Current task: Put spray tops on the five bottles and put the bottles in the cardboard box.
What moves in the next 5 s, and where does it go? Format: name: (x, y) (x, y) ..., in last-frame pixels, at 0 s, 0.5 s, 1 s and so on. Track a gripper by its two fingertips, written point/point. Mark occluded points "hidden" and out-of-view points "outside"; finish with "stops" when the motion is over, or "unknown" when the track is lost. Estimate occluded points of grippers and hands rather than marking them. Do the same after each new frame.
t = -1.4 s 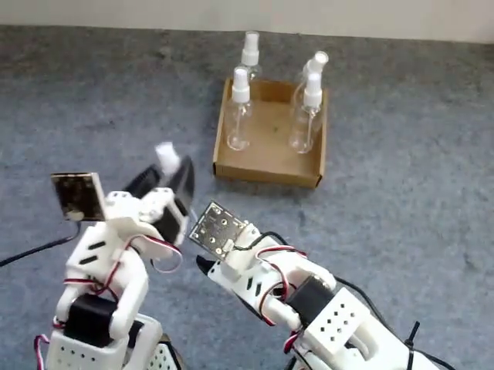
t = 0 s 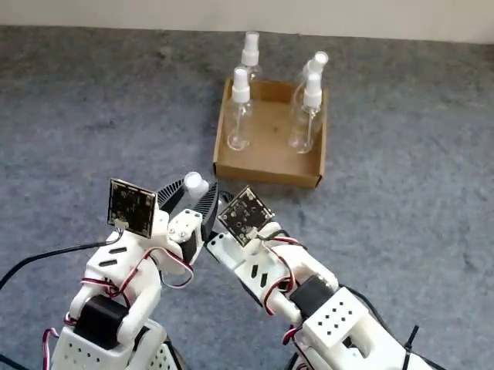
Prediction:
clear spray bottle with white top: (210, 204) (213, 212) (215, 220) (216, 223) (216, 223) (216, 223) (217, 222) (228, 193) (238, 146) (233, 137) (242, 140)
left gripper: (184, 180)/(217, 182) (162, 167)/(199, 169) (140, 155)/(182, 156) (153, 158)/(194, 164) (174, 166)/(205, 172) (184, 177)/(212, 183) (164, 170)/(204, 178) (142, 162)/(189, 169) (153, 167)/(200, 179) (179, 175)/(234, 200) (179, 173)/(236, 198)
right gripper: (196, 227)/(220, 192) (194, 231)/(218, 198) (193, 235)/(215, 205) (192, 237)/(215, 207) (192, 237)/(215, 207) (192, 237)/(215, 207) (193, 236)/(215, 206) (205, 206)/(234, 181) (217, 154)/(255, 136) (213, 141)/(252, 125) (220, 143)/(262, 128)

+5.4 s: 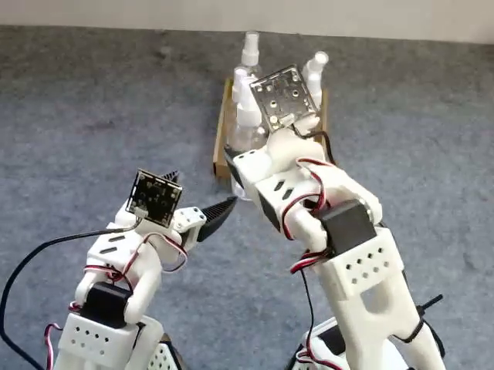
clear spray bottle with white top: (249, 142) (262, 133) (276, 124) (280, 125) (279, 126) (280, 129) (281, 132) (282, 132) (283, 133) (283, 134) (283, 140)
left gripper: (178, 171)/(237, 197) (170, 175)/(229, 201) (162, 179)/(220, 204) (159, 181)/(217, 205) (159, 183)/(218, 207) stops
right gripper: (225, 146)/(269, 129) (241, 135)/(280, 123) (256, 125)/(291, 117) (261, 125)/(294, 119) (260, 125)/(293, 119) (261, 129)/(295, 122) (262, 132)/(300, 123) (263, 132)/(306, 122) (264, 132)/(311, 120) (264, 134)/(314, 121) (265, 140)/(315, 127)

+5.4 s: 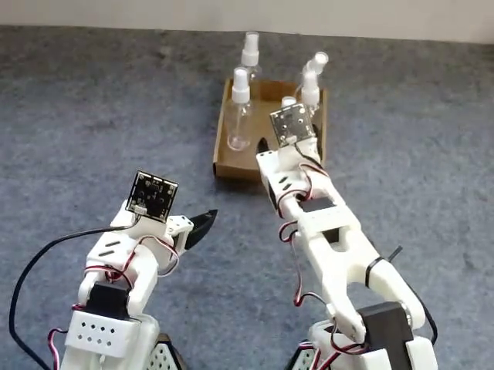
left gripper: (161, 185)/(218, 210) (160, 185)/(217, 210) (160, 185)/(216, 210) (120, 195)/(180, 207) (126, 232)/(155, 238) (128, 249)/(146, 254) (127, 261)/(140, 265) (127, 261)/(140, 265) (127, 261)/(140, 265) (127, 261)/(140, 265) (138, 261)/(151, 266)
right gripper: (263, 137)/(314, 124) (269, 133)/(322, 122) (284, 129)/(338, 123) (315, 169)/(341, 168) (318, 226)/(331, 223) (317, 251)/(327, 246) (316, 266)/(326, 261) stops

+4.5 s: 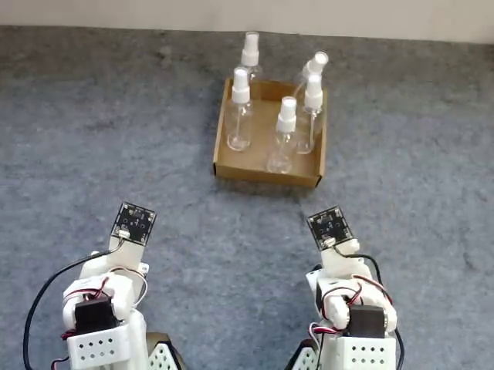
left gripper: (127, 261)/(140, 265) (138, 261)/(151, 266) (150, 261)/(162, 267) (156, 262)/(168, 271) stops

